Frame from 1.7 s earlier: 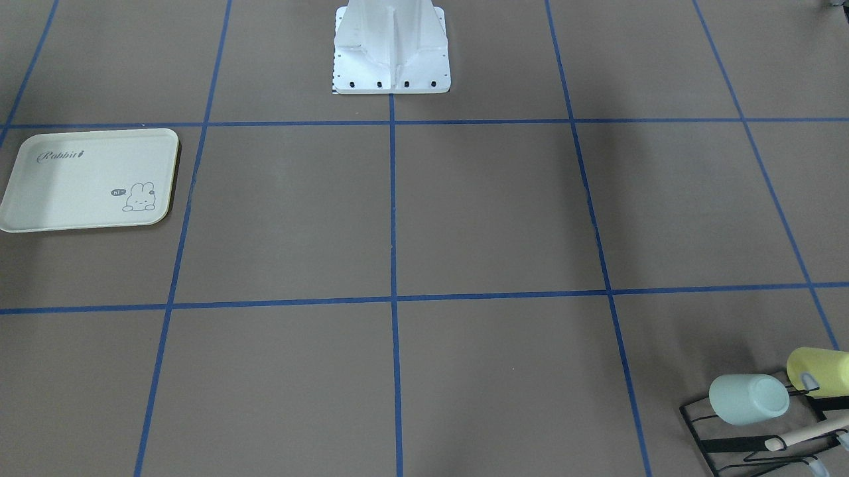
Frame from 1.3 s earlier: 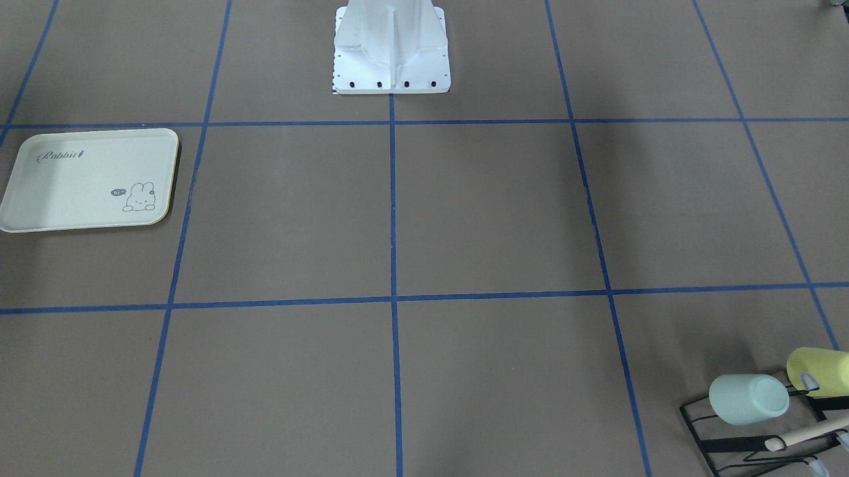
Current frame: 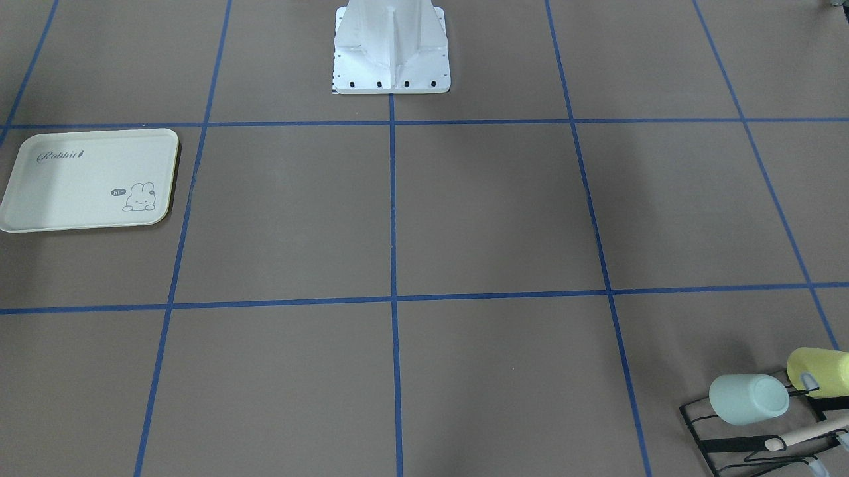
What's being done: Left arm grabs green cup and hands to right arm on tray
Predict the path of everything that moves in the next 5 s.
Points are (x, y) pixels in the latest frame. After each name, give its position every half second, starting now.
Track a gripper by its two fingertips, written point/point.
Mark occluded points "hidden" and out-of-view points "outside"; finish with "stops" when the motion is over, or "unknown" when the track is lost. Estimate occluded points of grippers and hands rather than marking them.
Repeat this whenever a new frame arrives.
robot's left gripper: outside outside/(842, 202) outside/(814, 255) (839, 280)/(790, 302) (770, 324)/(723, 351) (775, 349)/(729, 376) (776, 369)/(731, 398) (782, 372)/(737, 402) (786, 380)/(741, 410) (784, 388)/(741, 416) (783, 390)/(743, 417)

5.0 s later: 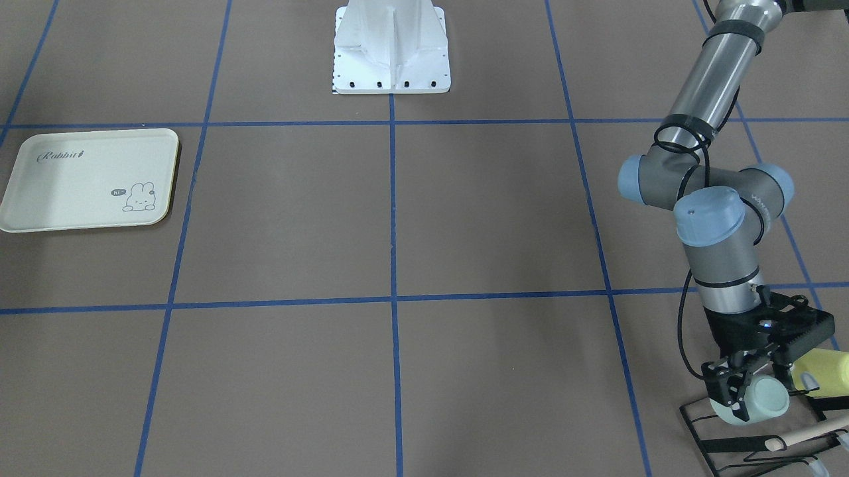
pale green cup: (748, 399) (760, 404) (772, 409) (790, 412) (818, 412) (754, 392) (685, 367) (605, 325) (526, 283) (460, 238) (408, 195)
robot's left gripper: (782, 390)/(743, 417) (780, 396)/(749, 417) (793, 401)/(760, 422) (837, 408)/(801, 430) outside/(842, 425) (842, 390)/(812, 412) (716, 359)/(698, 377) (623, 318)/(612, 331) (544, 275)/(537, 282) (487, 235)/(482, 237) (426, 194)/(421, 190)
robot's right gripper: outside outside outside outside outside outside outside outside outside (2, 188)/outside (79, 139)/(67, 177)

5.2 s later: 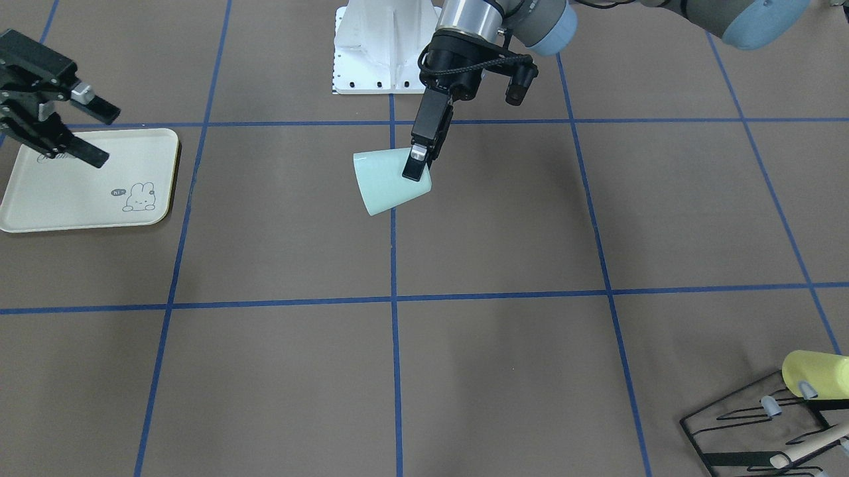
pale green cup: (391, 180) (377, 154) (362, 128) (354, 111) (349, 96) (343, 82) (340, 83) (335, 85) (329, 87) (326, 86) (323, 84)
robot's left gripper: (415, 184)/(410, 179) (395, 164)/(391, 158) (376, 129)/(378, 120) (367, 107)/(372, 97) (362, 100)/(365, 90) (359, 100)/(361, 89) (356, 102)/(357, 93) (352, 102)/(353, 93) (346, 105)/(346, 97) (342, 105)/(342, 97) (339, 103)/(339, 94)
robot's right gripper: (120, 121)/(110, 162) (207, 80)/(200, 126) (249, 53)/(243, 103) (274, 30)/(275, 87) (280, 25)/(281, 83) (286, 24)/(287, 81) (291, 26)/(291, 81) (298, 28)/(297, 82) (301, 30)/(299, 82) (305, 32)/(303, 82) (311, 37)/(308, 81)

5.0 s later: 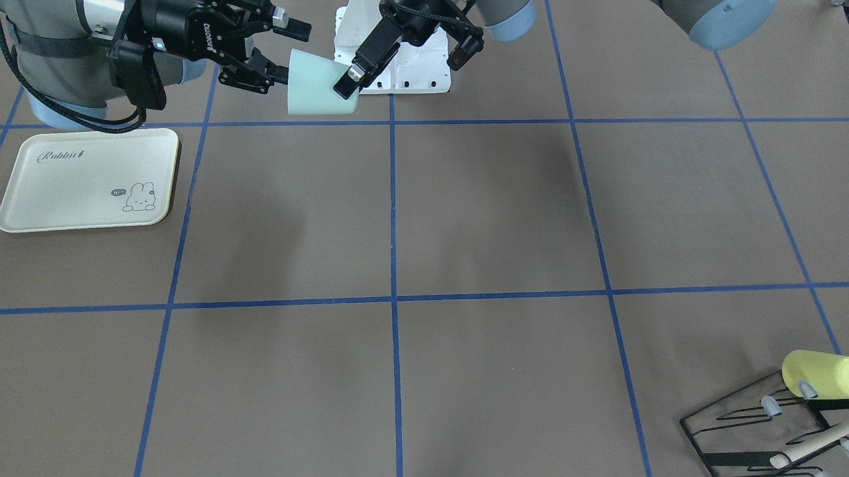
pale green cup: (322, 83) (323, 84) (323, 85) (325, 86) (326, 87) (325, 89) (292, 120) (247, 161) (160, 236) (98, 266) (49, 274)
robot's left gripper: (339, 103)/(339, 94) (339, 103)/(339, 95) (339, 101)/(339, 92) (340, 101)/(339, 93) (344, 102)/(343, 92) (347, 102)/(345, 89) (347, 101)/(345, 88) (350, 104)/(343, 86) (358, 110)/(333, 80) (381, 136)/(338, 105) (422, 172)/(369, 149)
robot's right gripper: (311, 37)/(309, 81) (315, 46)/(313, 77) (318, 59)/(316, 75) (317, 64)/(316, 75) (316, 71)/(316, 74) (314, 74)/(314, 76) (299, 87)/(299, 89) (244, 143)/(243, 145) (162, 223)/(161, 225) (85, 267)/(83, 269) (46, 264)/(44, 265)

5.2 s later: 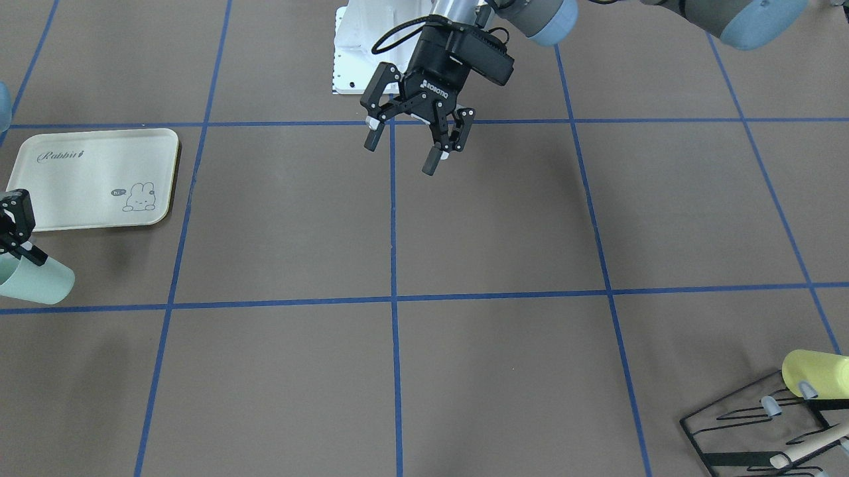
pale green cup: (33, 277) (30, 240) (30, 206) (38, 182) (55, 172) (66, 169) (74, 168) stops
robot's left gripper: (443, 183)/(388, 163) (514, 201)/(454, 187) (603, 212)/(542, 201) (668, 214)/(607, 203) (675, 214)/(614, 203) (676, 213)/(615, 203) (677, 213)/(616, 203) (678, 213)/(617, 203) (726, 219)/(662, 209) outside/(790, 199) outside
robot's right gripper: (45, 258)/(43, 259) (41, 230)/(38, 231) (48, 189)/(46, 190) (65, 172)/(62, 172) (85, 167)/(83, 168) (93, 167)/(91, 167) (101, 164)/(86, 170) (105, 145)/(57, 163) (68, 144)/(12, 161) outside outside

